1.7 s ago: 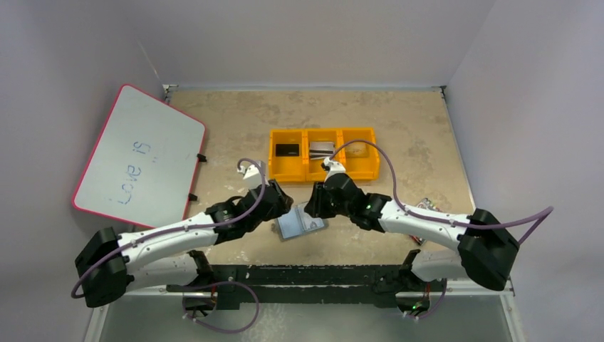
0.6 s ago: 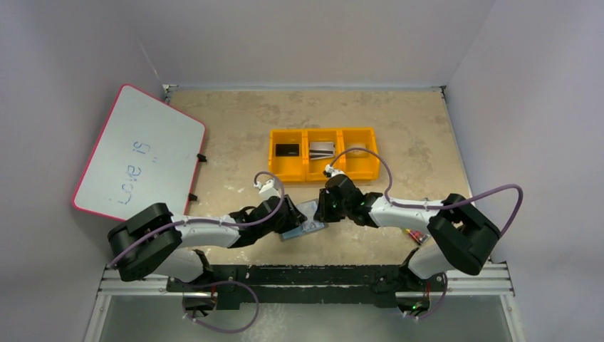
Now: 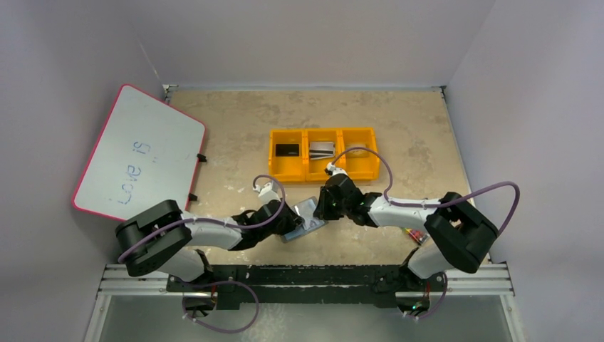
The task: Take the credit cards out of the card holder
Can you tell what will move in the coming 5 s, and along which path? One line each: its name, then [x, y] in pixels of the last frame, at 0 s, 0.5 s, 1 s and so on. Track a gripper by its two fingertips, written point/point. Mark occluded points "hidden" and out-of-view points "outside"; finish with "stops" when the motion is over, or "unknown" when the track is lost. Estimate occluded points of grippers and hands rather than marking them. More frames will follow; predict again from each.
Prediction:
silver credit card: [309, 215] [305, 217] [304, 218] [303, 218] [302, 218] [297, 219] [289, 220] [288, 219] [288, 218] [292, 215] [298, 210]
robot's left gripper: [302, 220]/[303, 219] [300, 221]/[300, 220] [297, 222]/[298, 222] [296, 222]/[298, 221] [297, 218]/[298, 218] [293, 219]/[293, 219] [288, 221]/[288, 220] [285, 220]/[285, 220] [285, 220]/[285, 220] [288, 215]/[289, 215] [294, 212]/[294, 212]
robot's right gripper: [315, 214]/[316, 214] [315, 214]/[316, 214] [313, 213]/[316, 213] [310, 212]/[312, 211] [309, 211]/[312, 211] [310, 211]/[312, 211] [309, 211]/[313, 211] [300, 208]/[306, 208] [300, 210]/[307, 209] [299, 210]/[309, 210] [299, 206]/[309, 204]

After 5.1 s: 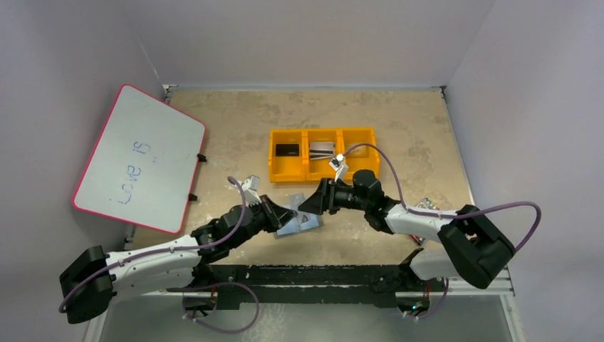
silver credit card: [300, 209] [302, 203] [303, 202] [304, 205] [306, 204] [315, 184] [326, 160] [319, 154] hidden hidden hidden
robot's left gripper: [295, 212]/[296, 212] [297, 208]/[297, 208] [297, 208]/[297, 208] [290, 209]/[297, 208] [269, 202]/[281, 197] [260, 199]/[274, 192] [260, 203]/[276, 196] [258, 205]/[275, 197] [253, 208]/[270, 201] [249, 210]/[266, 202] [243, 210]/[260, 203]
robot's right gripper: [299, 207]/[307, 205] [304, 202]/[305, 201] [306, 200]/[306, 200] [307, 202]/[307, 202] [308, 201]/[308, 201] [317, 186]/[317, 186] [330, 162]/[330, 162] [329, 153]/[329, 153] [326, 151]/[326, 151] [318, 143]/[318, 143] [317, 144]/[317, 144]

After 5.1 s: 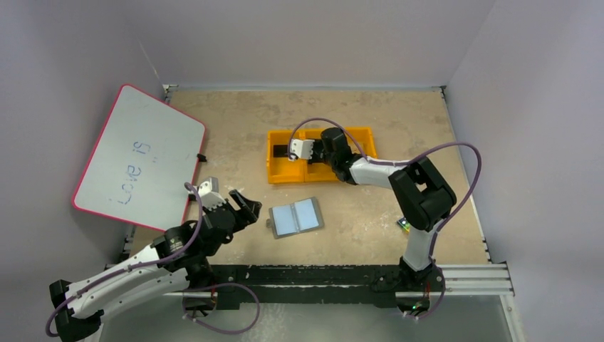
robot's left gripper: [242, 211]/[259, 203] [242, 211]/[259, 203] [243, 211]/[260, 204] [252, 211]/[269, 204] [257, 219]/[276, 214] [260, 226]/[278, 221] [266, 227]/[277, 224] [270, 227]/[277, 225] [271, 226]/[276, 225] stops
robot's right gripper: [317, 143]/[317, 143] [316, 145]/[316, 145] [315, 148]/[315, 145] [318, 139]/[324, 130] [302, 209]/[309, 206] [305, 213]/[313, 211] [307, 220]/[311, 219] [296, 215]/[300, 214] [301, 208]/[309, 207] [304, 211]/[305, 211] [314, 216]/[316, 216]

